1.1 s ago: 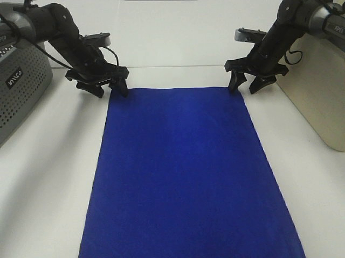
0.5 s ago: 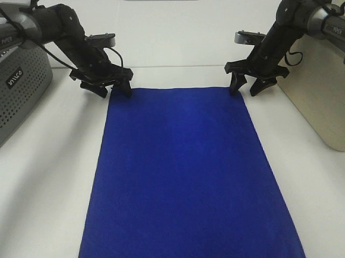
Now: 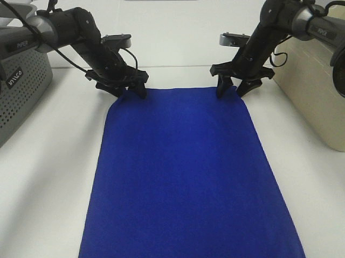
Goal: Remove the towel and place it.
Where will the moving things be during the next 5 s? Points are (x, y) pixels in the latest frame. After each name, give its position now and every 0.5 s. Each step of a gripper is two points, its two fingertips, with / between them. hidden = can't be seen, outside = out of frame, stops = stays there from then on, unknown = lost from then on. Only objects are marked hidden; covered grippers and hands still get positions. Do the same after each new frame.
blue towel: (184, 181) (184, 181) (183, 178) (183, 172) (181, 167) (181, 166) (181, 167) (181, 169) stops
left gripper: (121, 97)/(144, 98) (137, 99)/(140, 99) (133, 90)/(137, 90) (132, 73)/(136, 72) (133, 61)/(137, 60) (133, 62)/(138, 61) (133, 69)/(138, 68) (133, 77)/(138, 76) (134, 84)/(139, 83) (129, 83)/(139, 81) (119, 74)/(134, 71)
right gripper: (219, 97)/(240, 96) (217, 99)/(221, 98) (218, 87)/(221, 86) (216, 70)/(220, 69) (215, 61)/(219, 61) (214, 60)/(218, 60) (213, 62)/(217, 61) (213, 67)/(217, 66) (212, 71)/(216, 70) (211, 68)/(227, 68) (218, 58)/(238, 59)

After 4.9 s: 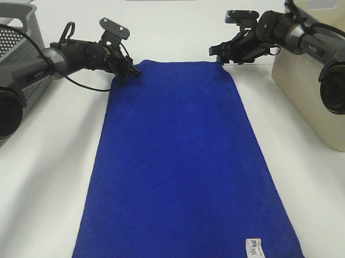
left gripper: (120, 80)/(135, 76) (119, 59)/(133, 56) (81, 25)/(111, 35) outside outside outside outside outside outside outside outside
right gripper: (218, 63)/(237, 63) (219, 46)/(239, 46) (226, 18)/(256, 19) outside outside outside outside outside outside outside outside

